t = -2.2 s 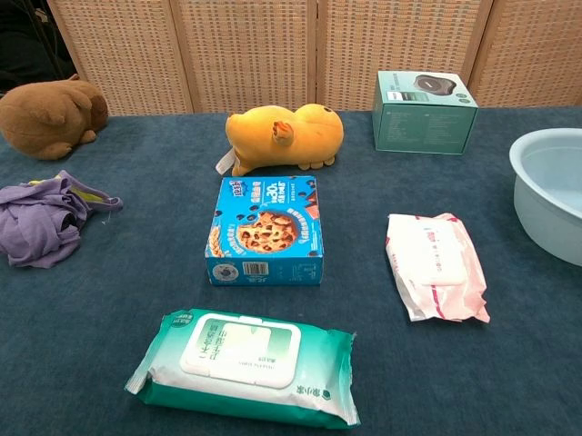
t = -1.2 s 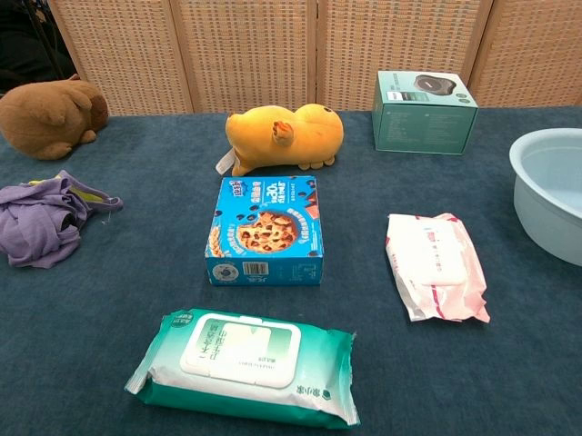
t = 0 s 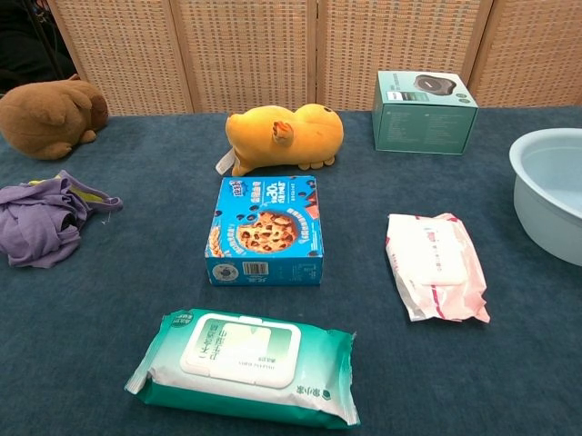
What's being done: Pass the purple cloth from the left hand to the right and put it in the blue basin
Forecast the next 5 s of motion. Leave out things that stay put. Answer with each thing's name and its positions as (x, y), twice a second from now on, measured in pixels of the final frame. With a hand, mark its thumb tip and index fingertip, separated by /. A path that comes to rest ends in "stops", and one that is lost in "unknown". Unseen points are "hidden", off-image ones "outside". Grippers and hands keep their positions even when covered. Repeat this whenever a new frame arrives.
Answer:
purple cloth: (47, 218) (47, 218) (48, 218) (49, 219) (48, 221) (46, 212) (47, 183) (72, 134) (126, 97) (210, 115) (246, 170)
left robot hand: outside (0, 211)/(29, 153) (3, 224)/(46, 164) (6, 243)/(65, 180) (9, 257)/(55, 194) (12, 236)/(47, 187) (18, 205)/(47, 159) (44, 161)/(72, 108) (99, 128)/(130, 67) (182, 142)/(219, 81) (217, 189)/(257, 132)

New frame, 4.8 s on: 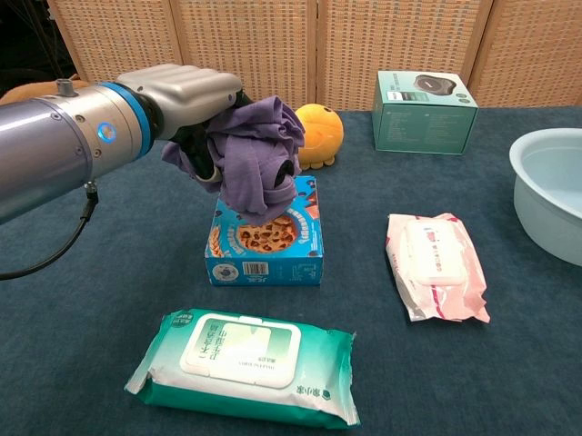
purple cloth: (246, 158) (247, 192) (251, 204) (249, 203) stops
left robot hand: (217, 178)/(257, 120) (217, 210)/(257, 155) (225, 218)/(262, 153) (209, 186)/(250, 99) (152, 94)/(186, 0) outside outside outside outside outside outside
right robot hand: outside outside outside outside outside outside outside (498, 135)/(459, 38) (368, 152)/(352, 65) (295, 191)/(289, 111) (256, 203)/(256, 125)

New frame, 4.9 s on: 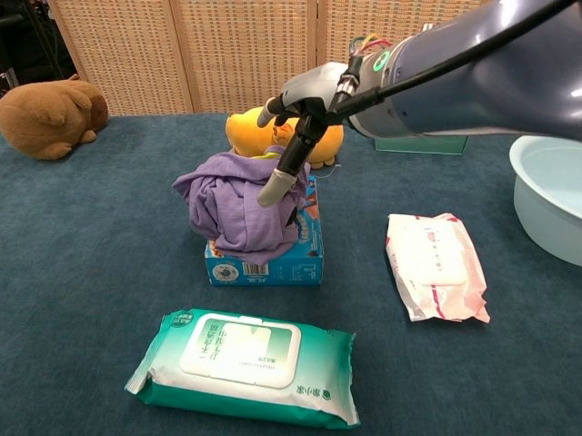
purple cloth: (246, 203) (246, 203) (246, 203) (248, 207) (250, 209) (255, 206) (266, 159) (321, 89) (445, 55) (549, 54) (572, 93)
right robot hand: (261, 203)/(260, 124) (236, 206)/(237, 127) (227, 218)/(230, 142) (241, 236)/(247, 162) (244, 232)/(253, 168) (248, 223)/(257, 171) (262, 175)/(271, 122) (316, 107)/(327, 48) (443, 67)/(457, 14) (554, 54)/(566, 2) outside

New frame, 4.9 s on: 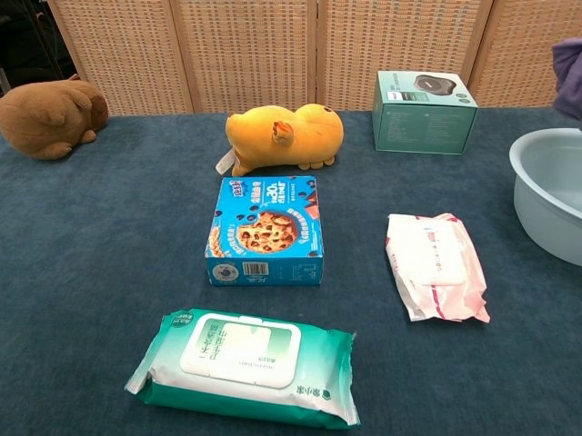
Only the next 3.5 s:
purple cloth: (572, 80) (573, 147) (568, 170) (564, 188) stops

